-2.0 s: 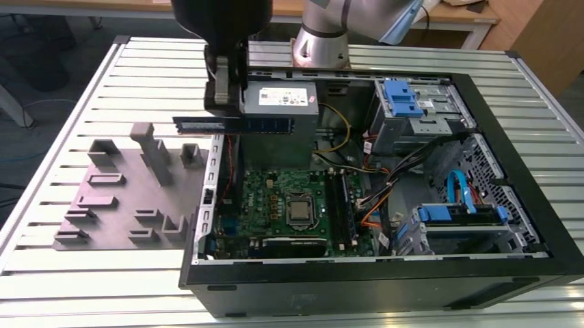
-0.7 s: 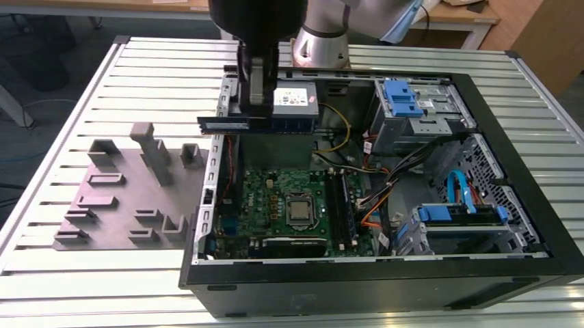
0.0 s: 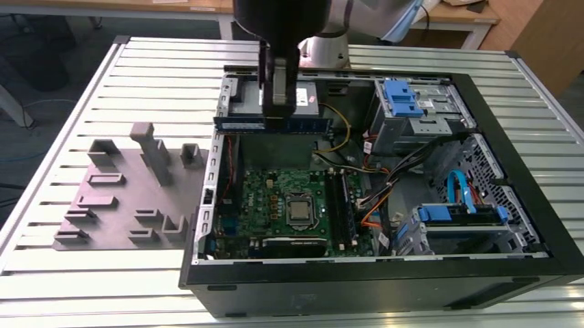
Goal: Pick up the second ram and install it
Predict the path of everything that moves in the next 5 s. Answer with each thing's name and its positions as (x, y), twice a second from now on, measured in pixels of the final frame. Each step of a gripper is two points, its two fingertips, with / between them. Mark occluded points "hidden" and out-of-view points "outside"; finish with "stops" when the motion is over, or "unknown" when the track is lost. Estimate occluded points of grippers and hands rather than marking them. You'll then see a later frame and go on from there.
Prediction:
blue RAM stick: (273, 125) (287, 125) (303, 125) (309, 123) (313, 123) (317, 128) (319, 133) (320, 138) (320, 142) (321, 147) (321, 152)
gripper: (274, 126)/(274, 126) (288, 126)/(288, 126) (304, 126)/(304, 126) (310, 122)/(310, 123) (313, 123)/(313, 124) (318, 128)/(318, 129) (321, 133)/(321, 134) (321, 138)/(321, 139) (321, 143)/(321, 143) (321, 147)/(321, 148) (321, 152)/(321, 152)

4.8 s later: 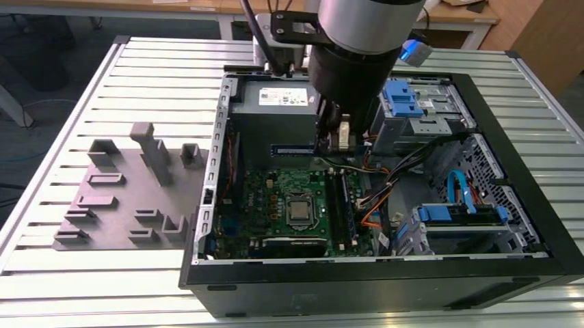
blue RAM stick: (321, 150) (321, 154) (321, 158) (321, 162) (323, 165) (324, 168) (325, 171) (326, 172) (326, 172) (326, 173) (326, 177)
gripper: (321, 150)/(321, 150) (321, 154)/(321, 155) (321, 158)/(321, 159) (321, 162)/(321, 163) (322, 166)/(322, 167) (324, 170)/(324, 170) (325, 172)/(325, 172) stops

